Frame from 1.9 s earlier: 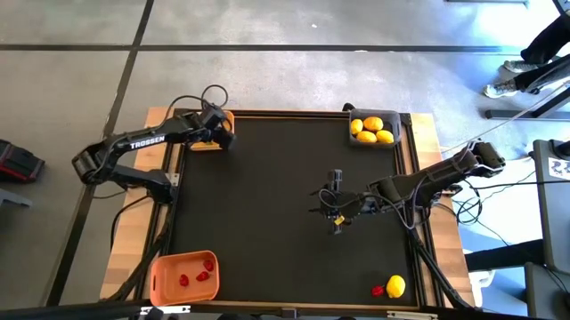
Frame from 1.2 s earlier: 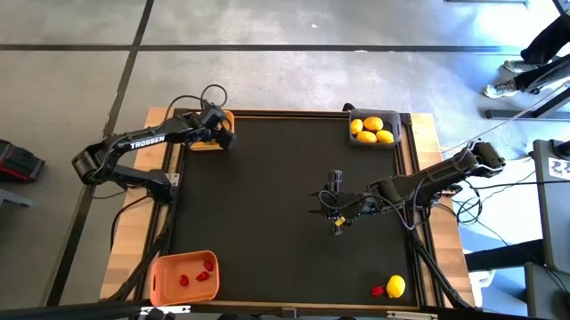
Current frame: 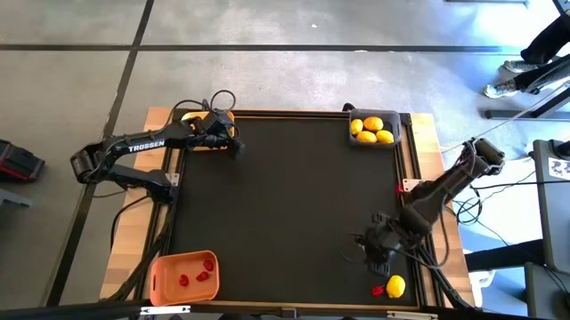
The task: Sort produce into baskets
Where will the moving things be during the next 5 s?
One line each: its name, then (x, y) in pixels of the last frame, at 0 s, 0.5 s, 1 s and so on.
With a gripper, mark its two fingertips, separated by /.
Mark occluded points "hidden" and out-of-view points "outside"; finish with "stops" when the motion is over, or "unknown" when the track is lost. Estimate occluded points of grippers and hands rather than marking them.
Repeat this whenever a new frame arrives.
yellow lemon: (395, 286) (395, 286) hidden (395, 286) (395, 286) (395, 286) hidden (370, 221) (366, 182) hidden (362, 113)
right gripper: (363, 261)/(354, 246) (392, 280)/(375, 271) (400, 290)/(381, 279) (403, 291)/(384, 280) (403, 291)/(386, 281) (400, 288)/(387, 279) (389, 270)/(377, 261) (372, 228)/(364, 215) (364, 182)/(362, 167) (361, 145)/(364, 132) (358, 119)/(365, 107)

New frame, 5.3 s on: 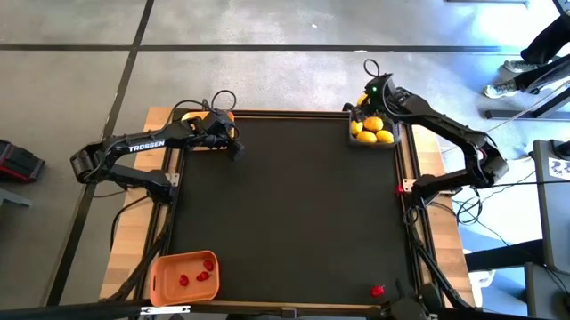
yellow lemon: (365, 102) (362, 108) (364, 113) stops
right gripper: (360, 108)/(369, 96) (358, 113)/(367, 102) (358, 119)/(370, 107) (356, 124)/(367, 109) (354, 136)/(362, 119) (355, 155)/(357, 136) (364, 177)/(363, 160) (371, 184)/(369, 167) (379, 191)/(376, 174) (388, 193)/(385, 177) (397, 194)/(395, 179)
third gripper: (377, 298)/(397, 279) (367, 290)/(385, 271) (365, 290)/(381, 271) (375, 302)/(391, 288) outside outside outside outside outside outside outside

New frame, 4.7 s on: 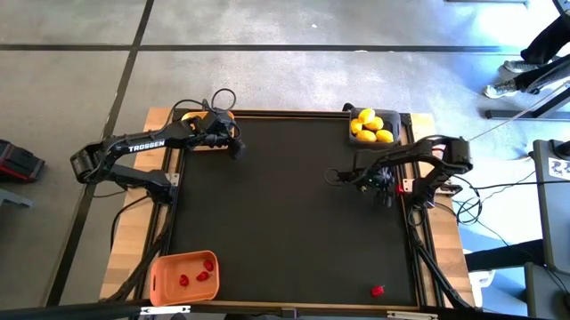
left gripper: (227, 144)/(221, 131) (227, 144)/(221, 131) (227, 144)/(221, 131) (227, 144)/(221, 131) (238, 142)/(232, 128) (241, 142)/(236, 128) (243, 142)/(237, 129) (244, 142)/(238, 129) (244, 142)/(239, 129) (246, 144)/(240, 131) (251, 151)/(246, 138)
right gripper: (392, 194)/(389, 178) (398, 193)/(396, 179) (400, 191)/(398, 181) (398, 188)/(397, 180) (389, 187)/(386, 174) (390, 186)/(387, 174) (393, 186)/(391, 175) (397, 186)/(395, 177) (397, 183)/(396, 175) (381, 178)/(379, 171) (347, 176)/(345, 169)

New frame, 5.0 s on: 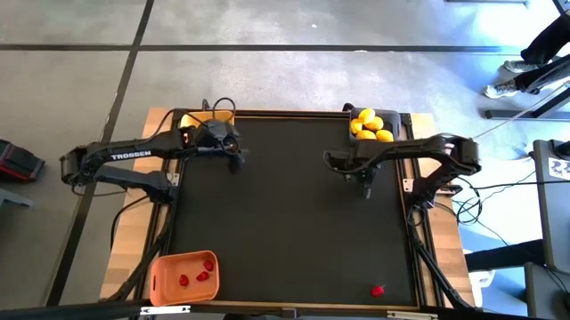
red strawberry: hidden (306, 184) (293, 182) (286, 190) (284, 194) (283, 194) (282, 196) (264, 218) (230, 244) (208, 264) hidden
left gripper: (250, 150)/(245, 137) (261, 162)/(257, 149) (271, 184)/(271, 169) (276, 201)/(281, 182) (278, 204)/(285, 187) (282, 198)/(286, 190) (281, 199)/(284, 193) (263, 222)/(266, 216) (228, 248)/(233, 243) (199, 269)/(205, 265) (191, 270)/(199, 265)
right gripper: (349, 175)/(347, 168) (316, 185)/(314, 178) (294, 186)/(292, 179) (288, 193)/(286, 187) (287, 197)/(284, 190) (288, 199)/(285, 190) (300, 205)/(296, 192) (322, 211)/(317, 196) (327, 212)/(322, 197) stops

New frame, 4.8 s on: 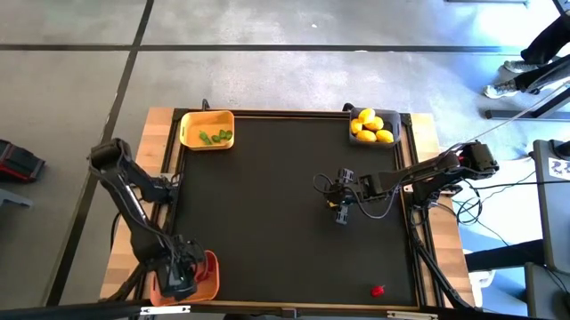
red strawberry: (378, 291) (378, 291) (378, 291) (378, 291) (378, 291) (378, 291) (378, 291) (375, 291) (361, 275) (337, 233) (322, 210)
left gripper: (187, 275)/(194, 270) (200, 260)/(208, 254) (213, 245)/(222, 238) (226, 230)/(236, 221) (245, 215)/(248, 199) (250, 209)/(250, 194) (252, 208)/(250, 194) (253, 205)/(251, 191) (261, 201)/(260, 187) (276, 205)/(279, 191) (288, 208)/(293, 195)
right gripper: (328, 211)/(323, 196) (329, 212)/(325, 195) (331, 214)/(326, 194) (332, 215)/(328, 194) (358, 259)/(347, 242) (375, 287)/(367, 272) (380, 297)/(373, 281) (376, 297)/(372, 286) (363, 279)/(360, 271) (338, 237)/(337, 230) (322, 214)/(322, 206)

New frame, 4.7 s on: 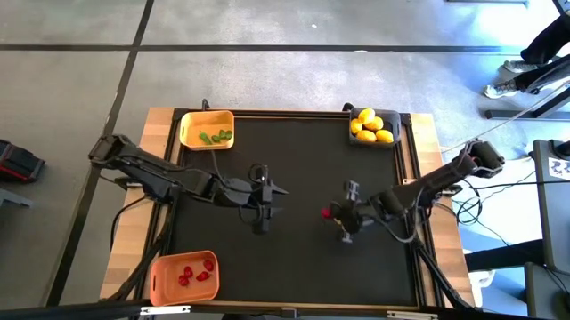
red strawberry: (326, 212) (319, 208) (311, 204) (304, 201) (294, 203) (249, 230) (214, 260) hidden hidden (194, 273) (194, 273)
left gripper: (283, 209)/(289, 194) (291, 207)/(295, 195) (299, 205)/(301, 197) (303, 204)/(304, 199) (295, 206)/(296, 201) (249, 233)/(252, 228) (208, 265)/(215, 259) (195, 274)/(205, 266) (193, 275)/(206, 266) (213, 244)/(224, 232) (235, 205)/(239, 193)
right gripper: (327, 216)/(327, 209) (319, 212)/(319, 204) (310, 208)/(311, 200) (305, 206)/(306, 197) (314, 214)/(315, 198) (321, 218)/(320, 202) (323, 221)/(321, 205) (323, 221)/(321, 205) (322, 220)/(321, 204) (322, 217)/(321, 201) (323, 203)/(322, 188)

